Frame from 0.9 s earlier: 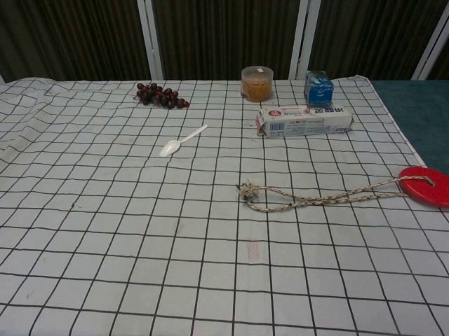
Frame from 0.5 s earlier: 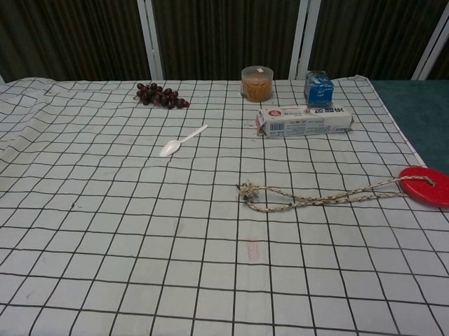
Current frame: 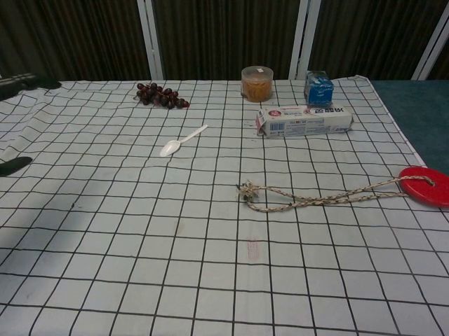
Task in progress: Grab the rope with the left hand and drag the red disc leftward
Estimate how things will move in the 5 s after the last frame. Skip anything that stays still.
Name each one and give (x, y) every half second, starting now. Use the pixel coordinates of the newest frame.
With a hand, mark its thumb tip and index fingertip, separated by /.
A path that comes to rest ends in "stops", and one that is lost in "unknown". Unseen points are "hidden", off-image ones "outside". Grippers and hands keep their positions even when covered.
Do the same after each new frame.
red disc: (429, 186) (429, 186) (429, 186) (429, 186) (429, 186) (429, 186) (429, 186) (390, 188) (243, 191) (67, 189) (8, 186)
braided beige rope: (323, 198) (323, 198) (323, 198) (323, 198) (323, 198) (323, 198) (324, 195) (285, 185) (136, 173) (28, 173) hidden
left robot hand: (32, 160)/(61, 85) (175, 162)/(206, 95) (223, 182)/(250, 126) (253, 199)/(276, 154) (262, 203)/(279, 171) (265, 206)/(275, 187) (258, 201)/(263, 192) (208, 182)/(210, 176) (46, 151)/(49, 144) outside outside

